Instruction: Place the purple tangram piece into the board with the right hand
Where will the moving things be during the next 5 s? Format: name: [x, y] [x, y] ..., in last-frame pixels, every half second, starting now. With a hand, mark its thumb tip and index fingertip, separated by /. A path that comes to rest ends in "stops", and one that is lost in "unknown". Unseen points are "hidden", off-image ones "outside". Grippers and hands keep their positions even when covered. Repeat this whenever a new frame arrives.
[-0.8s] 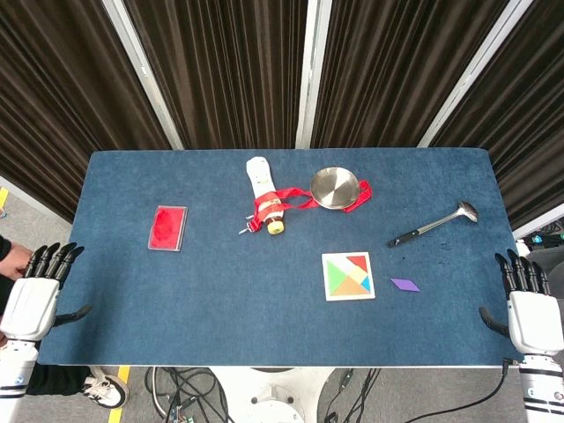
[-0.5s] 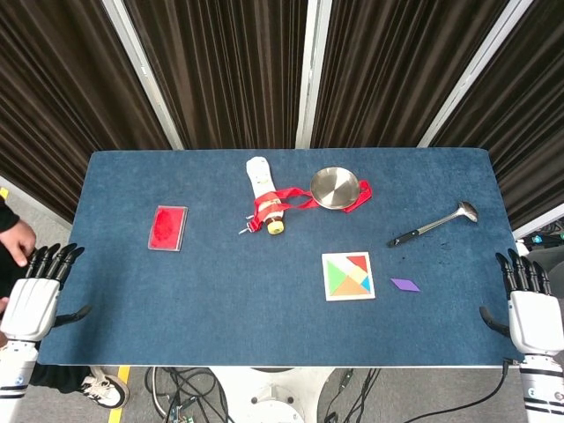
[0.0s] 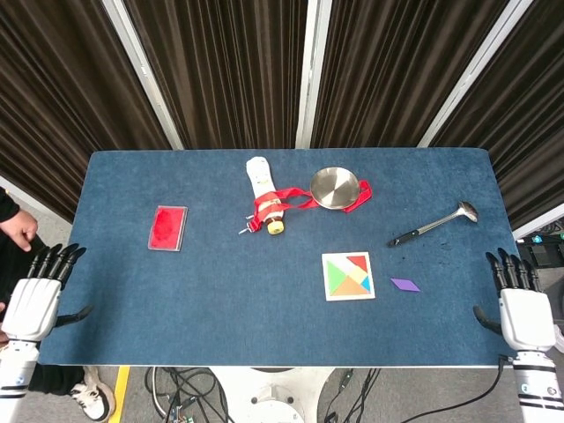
purple parallelogram tangram piece: [405, 285] [405, 285] [405, 285] [405, 285] [405, 285] [406, 285] [398, 276] [375, 263] [353, 261] [342, 260] [341, 261]
right robot hand: [475, 307]/[487, 253] [443, 298]/[443, 249] [420, 295]/[412, 253] [413, 295]/[405, 267] [409, 293]/[403, 275] [409, 291]/[405, 277] [400, 281]/[396, 268] [377, 269]/[372, 255] [357, 267]/[352, 253] [346, 266]/[341, 253] [345, 267]/[340, 254]
human hand: [28, 249]/[34, 239] [18, 282]/[27, 272] [24, 282]/[32, 273] [38, 261]/[44, 253] [29, 279]/[36, 272] [26, 279]/[34, 272] [35, 265]/[42, 258] [34, 268]/[42, 261] [23, 284]/[32, 275] [10, 314]/[19, 306] [3, 326]/[8, 320]

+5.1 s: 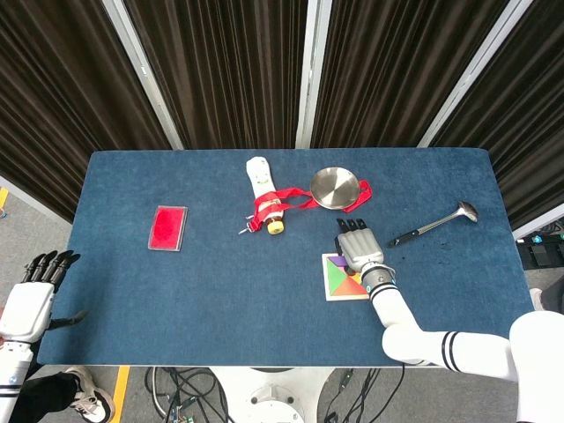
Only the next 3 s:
right robot hand: [345, 267]/[340, 254] [345, 267]/[340, 254] [345, 267]/[339, 254] [345, 268]/[332, 239] [348, 268]/[330, 226] [353, 267]/[335, 224] [364, 264]/[347, 219]

